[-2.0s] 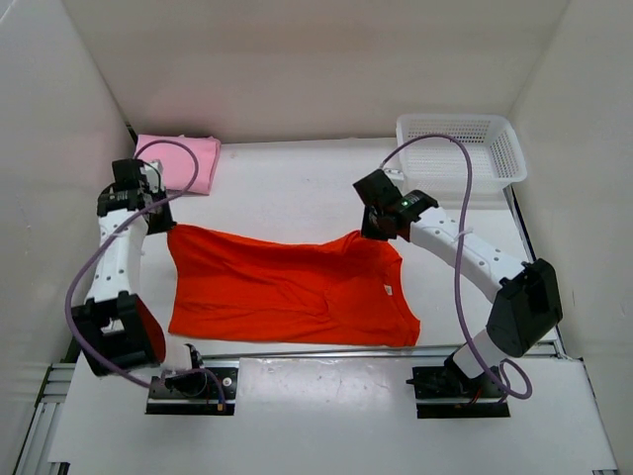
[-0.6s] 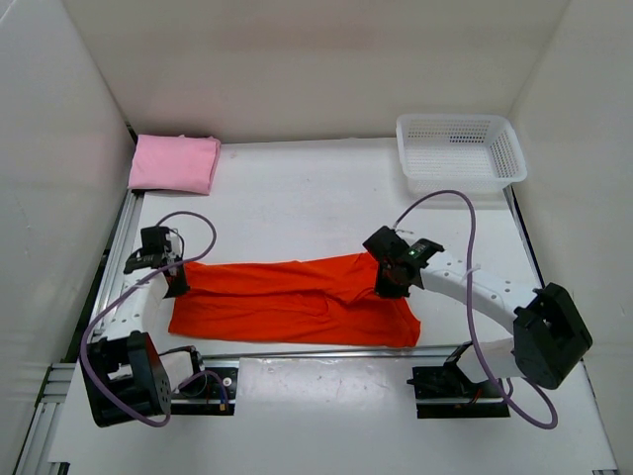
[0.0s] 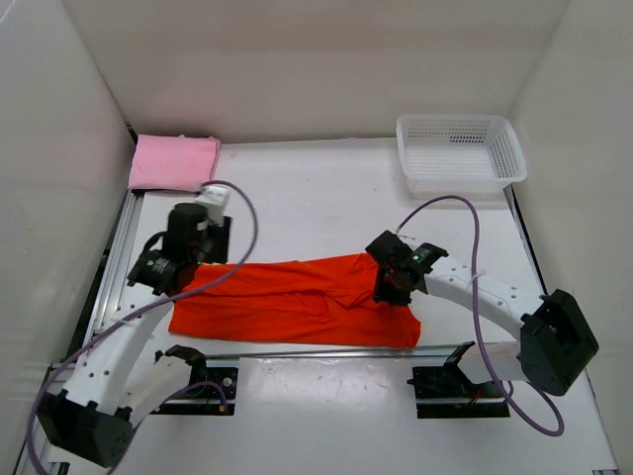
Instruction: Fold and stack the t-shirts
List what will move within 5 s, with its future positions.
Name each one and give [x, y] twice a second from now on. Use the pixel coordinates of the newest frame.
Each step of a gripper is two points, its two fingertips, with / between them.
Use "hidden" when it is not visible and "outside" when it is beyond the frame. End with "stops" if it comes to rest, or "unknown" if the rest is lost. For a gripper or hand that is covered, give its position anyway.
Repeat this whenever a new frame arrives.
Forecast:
robot's left gripper: [208, 240]/[227, 244] [342, 295]/[355, 319] [347, 286]/[356, 301] [343, 301]/[343, 301] [331, 299]/[334, 304] [326, 297]/[334, 309] [330, 302]/[332, 304] [337, 304]/[337, 304] [330, 303]/[330, 303] [320, 310]/[322, 313] [307, 321]/[314, 329]
robot's right gripper: [378, 299]/[389, 302] [397, 283]/[406, 289] [399, 287]/[408, 293] [388, 291]/[398, 298] [378, 294]/[387, 301] [374, 292]/[382, 300] [368, 290]/[374, 297] [371, 300]/[371, 300] [371, 294]/[371, 294] [370, 308]/[370, 308] [370, 310]/[376, 312]

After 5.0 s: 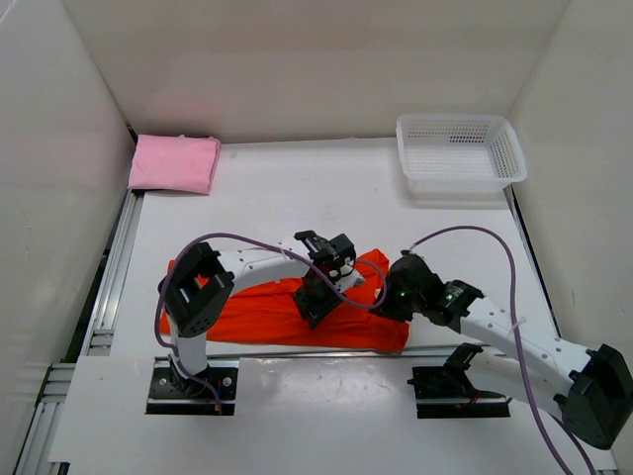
orange t-shirt: [285, 303] [285, 303] [285, 305] [286, 306] [280, 287] [272, 263] [272, 262] [267, 253] [262, 244] [263, 240] [263, 238]
robot's left gripper: [307, 321]/[314, 330] [301, 323]/[310, 333] [252, 283]/[264, 286] [173, 259]/[195, 255] [163, 279]/[185, 274] [153, 287]/[176, 280] [140, 277]/[164, 268] [137, 285]/[161, 275] [156, 293]/[181, 283] [145, 299]/[177, 285] [145, 298]/[178, 284]
robot's right gripper: [370, 309]/[376, 311] [356, 307]/[356, 307] [356, 333]/[356, 333] [354, 268]/[370, 271] [381, 266]/[384, 266] [342, 196]/[349, 199] [376, 219]/[387, 225] [363, 220]/[363, 220] [326, 146]/[338, 163] [292, 264]/[311, 271] [237, 316]/[257, 325]

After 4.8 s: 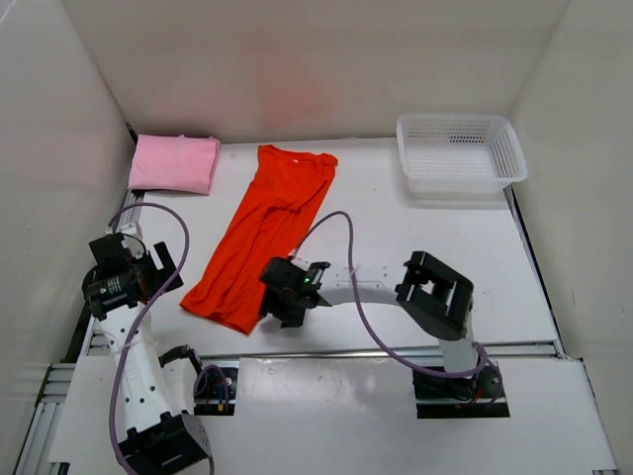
orange t-shirt: [263, 238] [263, 238] [279, 248] [291, 255] [291, 255] [291, 255] [291, 255] [291, 255] [291, 248] [291, 224] [292, 220]
robot's left gripper: [143, 293]/[176, 279] [145, 299]/[178, 285] [179, 299]/[207, 288] [239, 291]/[264, 304] [258, 289]/[276, 296] [251, 294]/[270, 304] [241, 341]/[257, 346] [254, 344]/[255, 344] [260, 331]/[260, 331] [258, 240]/[258, 240] [249, 224]/[249, 224]
robot's right gripper: [260, 316]/[281, 322] [250, 321]/[251, 321] [311, 334]/[311, 334] [321, 338]/[334, 340] [327, 328]/[341, 329] [334, 335]/[348, 337] [329, 336]/[343, 338] [321, 341]/[335, 343] [320, 339]/[320, 339] [323, 244]/[323, 244] [326, 217]/[326, 217]

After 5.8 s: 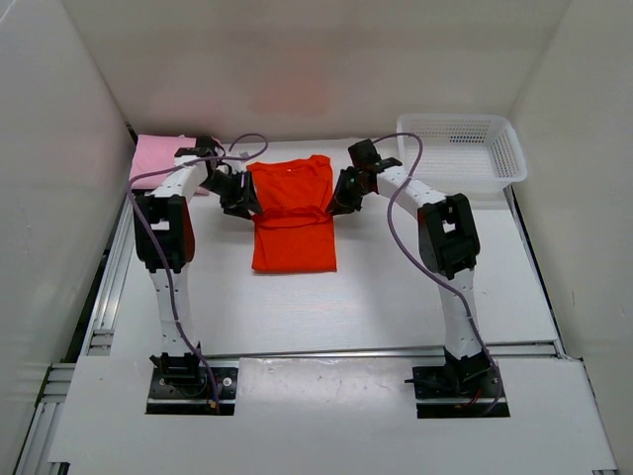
robot's left gripper: [251, 217]/[262, 213] [223, 205]/[236, 201] [218, 234]/[232, 228] [219, 234]/[233, 229] [239, 235]/[254, 233] [275, 220]/[278, 221] [286, 228]/[289, 229] [276, 220]/[285, 223] [272, 188]/[285, 192] [247, 184]/[264, 186] [245, 242]/[257, 243]
robot's right gripper: [328, 211]/[332, 213] [305, 215]/[305, 215] [295, 231]/[295, 231] [296, 216]/[296, 216] [308, 186]/[308, 186] [323, 223]/[323, 223] [323, 244]/[323, 244] [323, 247]/[323, 247] [325, 250]/[325, 250] [303, 217]/[303, 217] [300, 219]/[300, 219]

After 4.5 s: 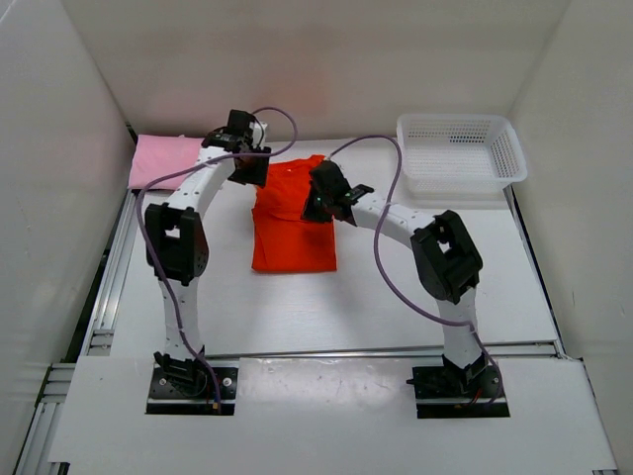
robot's left gripper: [247, 184]/[264, 186] [245, 242]/[257, 243] [247, 273]/[259, 273] [251, 273]/[263, 274] [266, 272]/[266, 272] stops
robot's right gripper: [303, 216]/[303, 216] [300, 219]/[300, 219] [293, 225]/[293, 225] [293, 223]/[293, 223] [302, 207]/[302, 207] [317, 187]/[317, 187] [316, 229]/[316, 229] [308, 213]/[308, 213] [316, 225]/[316, 225] [310, 219]/[310, 219] [309, 193]/[309, 193]

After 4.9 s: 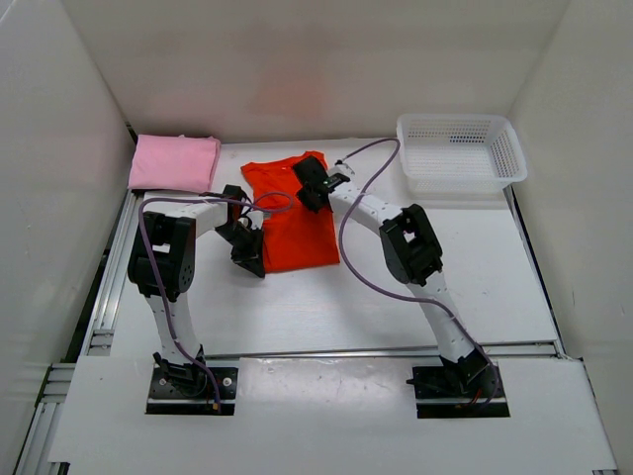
orange t-shirt: [293, 212] [292, 213] [291, 215] [289, 216] [287, 221] [286, 238] [284, 258] [283, 269] [284, 268] [285, 262] [284, 258]
robot's left gripper: [264, 275]/[264, 275] [263, 277]/[263, 277] [263, 277]/[263, 277] [261, 277]/[261, 277] [247, 280]/[247, 280] [242, 301]/[242, 301] [221, 305]/[221, 305] [213, 280]/[213, 280] [223, 250]/[223, 250] [240, 232]/[240, 232] [226, 228]/[238, 227]
robot's right gripper: [307, 200]/[307, 200] [326, 190]/[331, 194] [331, 259]/[342, 262] [331, 264]/[331, 264] [335, 270]/[335, 270] [333, 288]/[333, 288] [331, 300]/[331, 300] [329, 302]/[329, 302] [334, 259]/[334, 259] [336, 241]/[336, 241] [340, 226]/[348, 229]

